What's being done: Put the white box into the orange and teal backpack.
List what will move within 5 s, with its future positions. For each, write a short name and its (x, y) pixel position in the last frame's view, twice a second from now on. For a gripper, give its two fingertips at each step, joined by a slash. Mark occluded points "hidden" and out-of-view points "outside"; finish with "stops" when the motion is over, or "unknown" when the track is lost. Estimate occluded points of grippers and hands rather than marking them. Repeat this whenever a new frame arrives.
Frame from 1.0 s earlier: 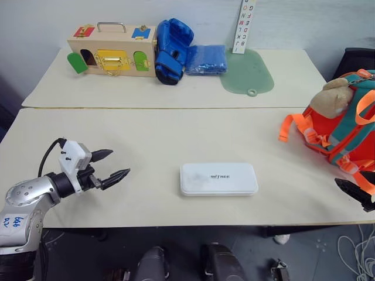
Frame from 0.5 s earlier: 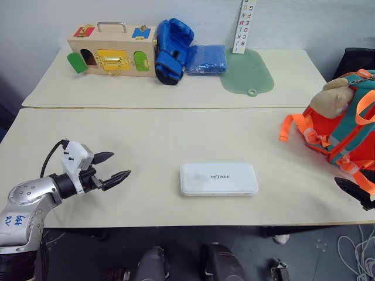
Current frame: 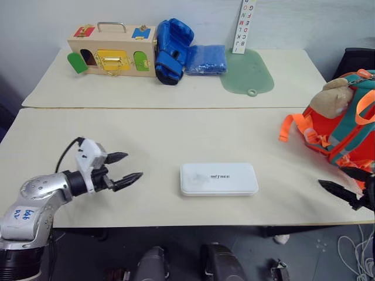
white box: (219, 179) (219, 179) (219, 179) (219, 179) (219, 177) (218, 171) (210, 158) (195, 134) (181, 122) (158, 107) (133, 64)
orange and teal backpack: (350, 124) (350, 124) (350, 124) (350, 124) (350, 124) (350, 124) (350, 124) (350, 124) (351, 118) (334, 113) (265, 118)
tan plush keychain: (332, 99) (332, 99) (332, 99) (332, 99) (332, 99) (332, 99) (331, 99) (330, 98) (332, 83) (299, 87) (223, 106)
left gripper: (128, 154)/(143, 173) (153, 162)/(159, 173) (159, 164)/(170, 173) (173, 177)/(180, 179) (193, 176)/(200, 172) (202, 171)/(206, 168) (197, 159)/(200, 156) (181, 139)/(183, 135) (170, 129)/(171, 124) (150, 114)/(150, 109) (127, 76)/(127, 69)
right gripper: (318, 180)/(339, 167) (295, 173)/(302, 162) (286, 177)/(291, 167) (265, 175)/(269, 173) (254, 174)/(257, 175) (253, 176)/(256, 175) (277, 167)/(280, 167) (340, 145)/(344, 149) (326, 117)/(329, 123) (283, 112)/(287, 114) (243, 141)/(249, 138)

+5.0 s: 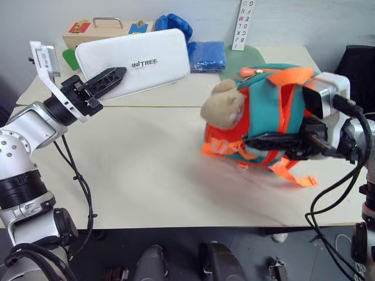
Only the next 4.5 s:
white box: (133, 64) (187, 98) (207, 106) hidden hidden hidden hidden hidden hidden hidden
orange and teal backpack: (265, 118) (263, 128) (269, 129) (263, 128) (256, 127) (251, 126) (254, 125) (251, 125) (245, 124) (242, 124)
tan plush keychain: (223, 106) (223, 126) (220, 117) (212, 122) (204, 124) (203, 127) (211, 125) (213, 127) (174, 131) (162, 147)
left gripper: (127, 76)/(127, 69) (171, 109)/(173, 105) (191, 109)/(194, 111) (195, 111)/(198, 118) (203, 111)/(207, 124) (196, 107)/(206, 132) (185, 93)/(193, 121) (218, 120)/(227, 143) (175, 126)/(180, 140) (161, 142)/(165, 153)
right gripper: (243, 141)/(249, 138) (244, 163)/(250, 156) (243, 166)/(248, 159) (237, 166)/(243, 158) (232, 165)/(237, 158) (228, 164)/(233, 158) (229, 161)/(234, 156) (227, 159)/(232, 155) (229, 159)/(235, 154) (230, 158)/(236, 154)

